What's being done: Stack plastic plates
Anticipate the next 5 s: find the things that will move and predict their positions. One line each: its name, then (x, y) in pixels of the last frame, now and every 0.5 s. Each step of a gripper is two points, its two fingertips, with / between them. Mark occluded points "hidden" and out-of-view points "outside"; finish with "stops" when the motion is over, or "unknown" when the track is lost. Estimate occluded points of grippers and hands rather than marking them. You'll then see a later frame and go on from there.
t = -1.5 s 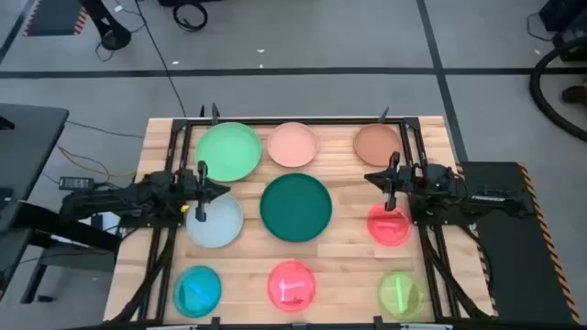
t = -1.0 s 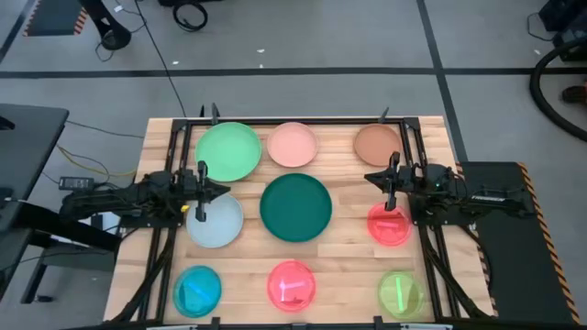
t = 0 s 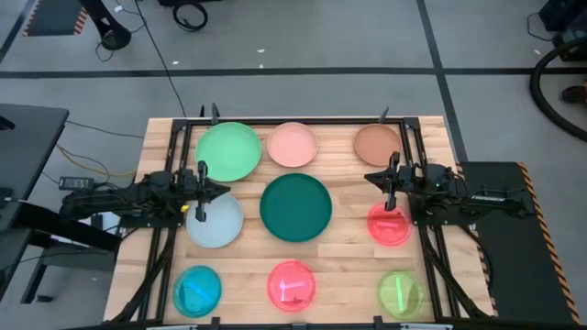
dark green plate: (295, 207) (295, 207) (295, 207) (295, 207) (295, 207) (295, 206) (293, 210) (291, 220) (254, 186) (227, 152) (227, 148)
robot's left gripper: (230, 189)/(230, 189) (230, 189)/(230, 189) (226, 183)/(226, 183) (244, 197)/(244, 199) (287, 233)/(286, 244) (304, 238)/(304, 248) (297, 233)/(297, 242) (293, 247)/(293, 248) (267, 215)/(268, 216) (249, 166)/(250, 167) (251, 162)/(252, 163)

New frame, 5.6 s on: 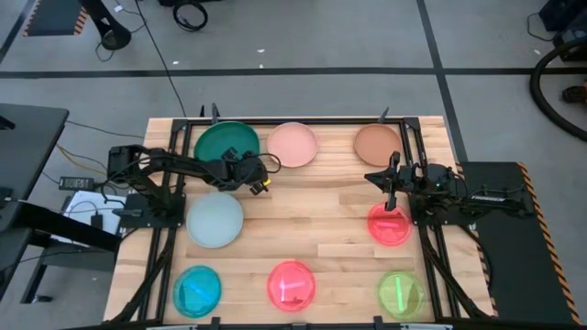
pale blue plate: (215, 220) (215, 220) (215, 220) (214, 219) (223, 207) (250, 180) (276, 154) (288, 145) stops
robot's left gripper: (251, 164)/(252, 165) (249, 172)/(253, 178) (237, 239)/(241, 246) (228, 239)/(231, 246) (230, 235)/(232, 238) (248, 257)/(249, 257) (291, 193)/(291, 194) (299, 169)/(299, 170) (300, 168)/(301, 169) (295, 165)/(297, 172) (284, 188)/(284, 196)

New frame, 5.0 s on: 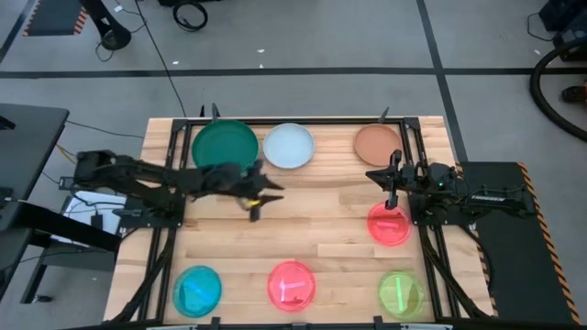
terracotta plate: (378, 145) (378, 145) (378, 145) (378, 145) (375, 143) (355, 140) (314, 140) (289, 141) stops
robot's left gripper: (284, 188)/(284, 196) (269, 220)/(267, 228) (272, 203)/(271, 212) (272, 208)/(270, 217) (272, 208)/(270, 216) (265, 204)/(264, 213) (256, 202)/(255, 210) (256, 203)/(255, 211) (256, 204)/(255, 212) (256, 204)/(255, 212) (261, 201)/(261, 209)
robot's right gripper: (366, 173)/(366, 172) (365, 160)/(366, 159) (357, 160)/(363, 155) (355, 154)/(361, 150) (357, 151)/(359, 150) (327, 158)/(327, 158) (297, 164)/(297, 163) (292, 165)/(292, 164) (291, 166)/(291, 164) (291, 165)/(290, 157) (302, 164)/(303, 155)

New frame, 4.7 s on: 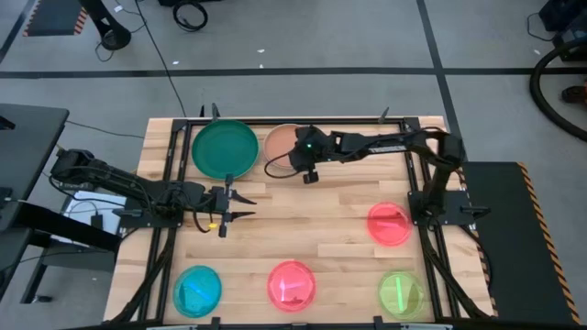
pale blue plate: (289, 146) (289, 146) (289, 146) (289, 146) (289, 145) (288, 144) (280, 142) (256, 143) (219, 142) (221, 144) (222, 146)
terracotta plate: (288, 145) (288, 145) (288, 145) (288, 145) (289, 144) (288, 142) (280, 140) (256, 142) (219, 141) (221, 143) (222, 146)
robot's left gripper: (257, 204)/(256, 212) (270, 192)/(270, 200) (292, 165)/(293, 172) (296, 158)/(300, 171) (297, 163)/(300, 175) (295, 162)/(297, 169) (299, 162)/(300, 164) (262, 165)/(262, 167) (238, 150)/(240, 152) (240, 152)/(246, 157) (223, 143)/(232, 148)
robot's right gripper: (291, 161)/(290, 153) (308, 189)/(309, 181) (316, 227)/(318, 218) (318, 229)/(319, 220) (316, 228)/(318, 219) (316, 228)/(318, 220) (316, 228)/(317, 220) (316, 229)/(318, 220) (318, 230)/(319, 221) (312, 227)/(313, 218) (312, 227)/(313, 218)

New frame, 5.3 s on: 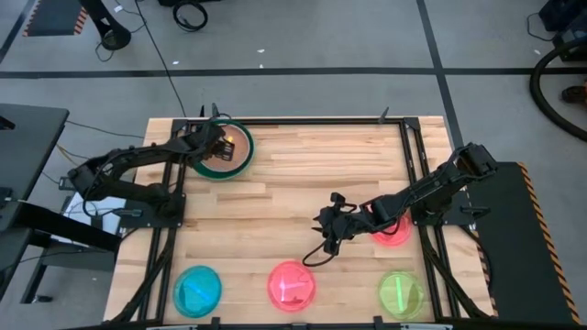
translucent pink plate: (292, 286) (292, 286) (292, 286) (292, 286) (292, 286) (292, 286) (292, 286) (294, 257) (295, 233) (293, 229) (291, 225)
robot's left gripper: (210, 142)/(220, 145) (204, 144)/(213, 146) (240, 168)/(246, 176) (264, 253)/(261, 265) (274, 302)/(269, 316) (290, 282)/(287, 295) (292, 284)/(290, 290) (292, 266)/(292, 267) (290, 225)/(290, 225) (286, 241)/(286, 242) (265, 264)/(264, 266)
robot's right gripper: (312, 228)/(313, 219) (312, 227)/(313, 219) (310, 227)/(311, 219) (314, 243)/(315, 235) (325, 269)/(326, 260) (325, 267)/(326, 257) (327, 266)/(328, 257) (331, 271)/(331, 262) (340, 286)/(340, 276) (353, 268)/(356, 260) (367, 240)/(372, 235)

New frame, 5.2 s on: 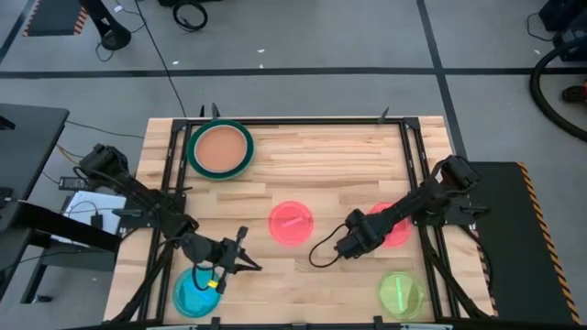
translucent pink plate: (389, 225) (389, 225) (378, 223) (303, 235) (285, 225) (289, 222) stops
translucent lime plate: (402, 295) (402, 295) (402, 295) (402, 295) (402, 295) (402, 295) (402, 295) (402, 295) (399, 293) (384, 281) (370, 270)
robot's left gripper: (262, 268)/(262, 269) (259, 274)/(259, 275) (259, 274)/(259, 275) (258, 273)/(258, 274) (227, 279)/(227, 280) (230, 270)/(230, 272) (233, 265)/(233, 266) (245, 254)/(245, 255) (257, 234)/(257, 235) (255, 243)/(255, 245) (236, 285)/(235, 287)
robot's right gripper: (368, 237)/(374, 232) (370, 236)/(374, 233) (365, 235)/(365, 235) (313, 252)/(313, 252) (302, 240)/(302, 240) (306, 236)/(305, 235) (315, 244)/(314, 233) (363, 286)/(369, 282) (376, 295)/(382, 294) stops

